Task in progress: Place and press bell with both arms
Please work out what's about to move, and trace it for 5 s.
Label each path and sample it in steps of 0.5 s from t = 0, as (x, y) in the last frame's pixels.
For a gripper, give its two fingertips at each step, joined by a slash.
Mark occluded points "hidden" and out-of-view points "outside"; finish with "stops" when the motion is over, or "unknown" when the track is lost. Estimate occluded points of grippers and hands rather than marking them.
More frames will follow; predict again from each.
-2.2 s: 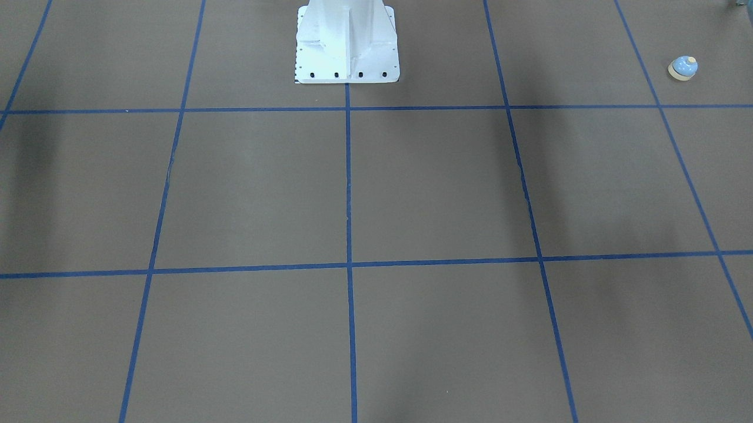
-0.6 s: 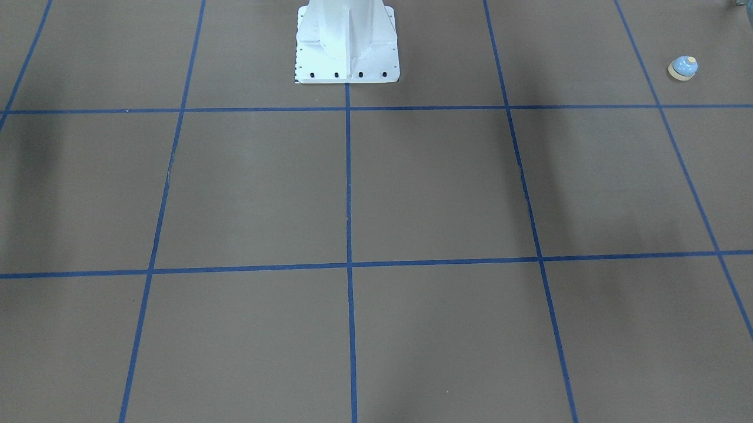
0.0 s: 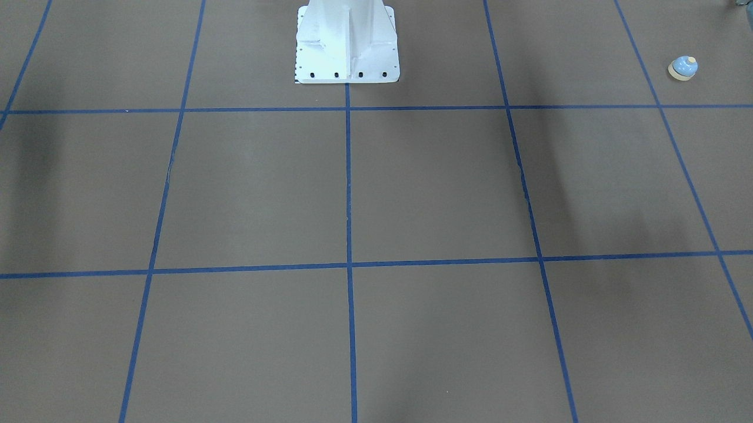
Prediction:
blue bell with cream base: (682, 68) (682, 68) (682, 68) (682, 68) (682, 68) (682, 68) (682, 68) (680, 69) (676, 71) (671, 73) (639, 98)
robot's left gripper: outside outside/(735, 115) (740, 98)/(705, 94) (714, 88)/(682, 85) (714, 71)/(682, 70) (704, 72)/(673, 68) (702, 71)/(671, 67) (701, 71)/(670, 67) (697, 70)/(671, 67) (688, 73)/(667, 69) (650, 95)/(629, 89)

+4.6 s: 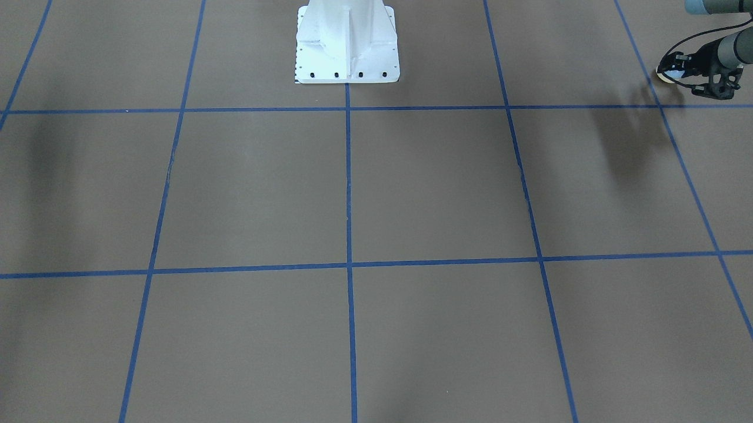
blue bell with cream base: (671, 73) (632, 105) (549, 132) (462, 159) (407, 176) hidden hidden hidden hidden (345, 195) (345, 195)
robot's left gripper: (683, 74)/(661, 70) (642, 105)/(620, 99) (592, 154)/(564, 148) (489, 174)/(459, 169) (396, 185)/(366, 183) (370, 191)/(342, 190) (364, 193)/(337, 192) (362, 193)/(333, 192) (371, 204)/(328, 201) (465, 206)/(420, 203) (581, 207)/(537, 199)
robot's right gripper: outside outside outside outside outside outside outside outside (24, 196)/outside (169, 204)/(121, 211) (299, 185)/(293, 186)

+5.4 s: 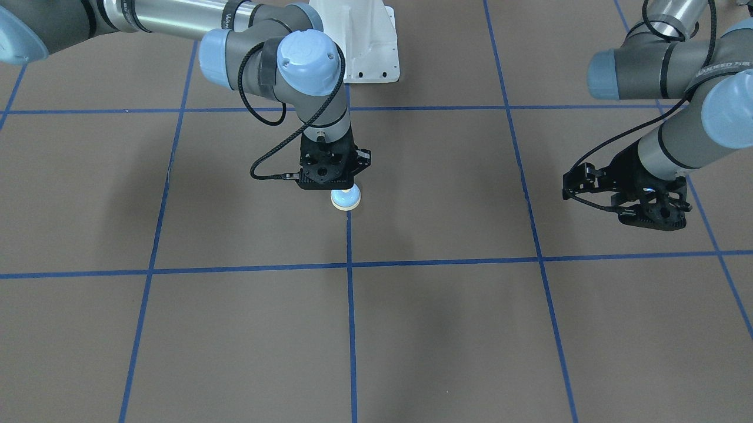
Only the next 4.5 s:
robot's left gripper: (610, 202)/(565, 195) (615, 198)/(570, 191) (615, 197)/(570, 190) (614, 196)/(569, 189) (637, 196)/(591, 185) (717, 186)/(669, 173) outside/(737, 159) outside outside outside
robot's right gripper: (342, 180)/(342, 180) (349, 183)/(349, 183) (349, 187)/(349, 187) (343, 190)/(343, 190) (235, 203)/(235, 203) (91, 212)/(50, 215) outside outside outside outside

